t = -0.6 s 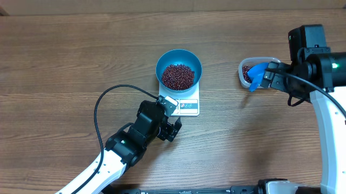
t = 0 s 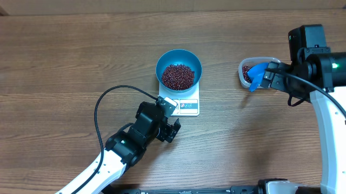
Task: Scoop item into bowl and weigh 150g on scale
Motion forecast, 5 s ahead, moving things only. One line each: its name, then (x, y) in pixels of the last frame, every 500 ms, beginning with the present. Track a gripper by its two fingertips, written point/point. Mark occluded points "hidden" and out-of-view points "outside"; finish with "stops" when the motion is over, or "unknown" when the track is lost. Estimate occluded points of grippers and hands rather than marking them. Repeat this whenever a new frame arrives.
robot's left gripper: (154, 106)/(177, 120) (147, 103)/(171, 112) (150, 89)/(175, 100) (148, 81)/(173, 92) (152, 101)/(175, 114) (150, 99)/(175, 114) (132, 109)/(158, 121) (102, 101)/(132, 107) (94, 107)/(123, 109) (94, 113)/(122, 114) (94, 113)/(122, 114)

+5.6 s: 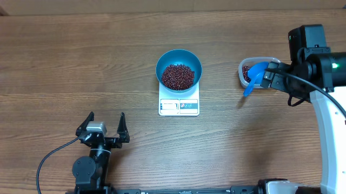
robot's right gripper: (269, 81)/(303, 92) (269, 81)/(303, 92) (269, 75)/(302, 86) (258, 49)/(286, 59) (257, 79)/(282, 79) (249, 102)/(276, 102) (247, 109)/(276, 107) (243, 110)/(273, 106) stops

